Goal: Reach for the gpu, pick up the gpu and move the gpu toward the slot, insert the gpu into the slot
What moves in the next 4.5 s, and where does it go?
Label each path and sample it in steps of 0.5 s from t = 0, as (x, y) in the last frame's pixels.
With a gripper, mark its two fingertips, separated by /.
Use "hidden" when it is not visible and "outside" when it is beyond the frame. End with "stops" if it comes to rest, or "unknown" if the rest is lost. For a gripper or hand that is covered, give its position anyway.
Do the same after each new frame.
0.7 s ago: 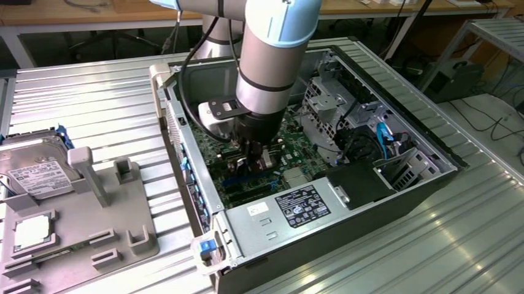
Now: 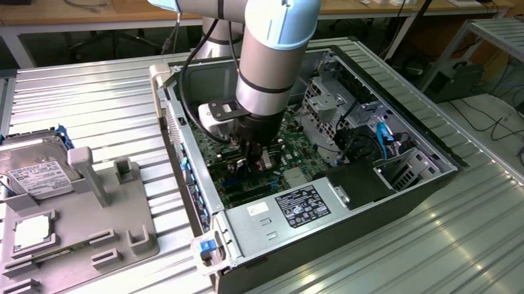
dark graphics card: (250, 177) (250, 177) (250, 177) (250, 177) (250, 177) (250, 177) (250, 174) (250, 170) (250, 166) (250, 162)
gripper: (244, 166)/(247, 174) (244, 166)/(247, 174) (243, 166)/(247, 174) (243, 166)/(247, 174) (243, 168)/(246, 176) (243, 168)/(246, 176) (243, 168)/(247, 176) (243, 163)/(248, 174) (244, 156)/(250, 167) (246, 150)/(251, 160)

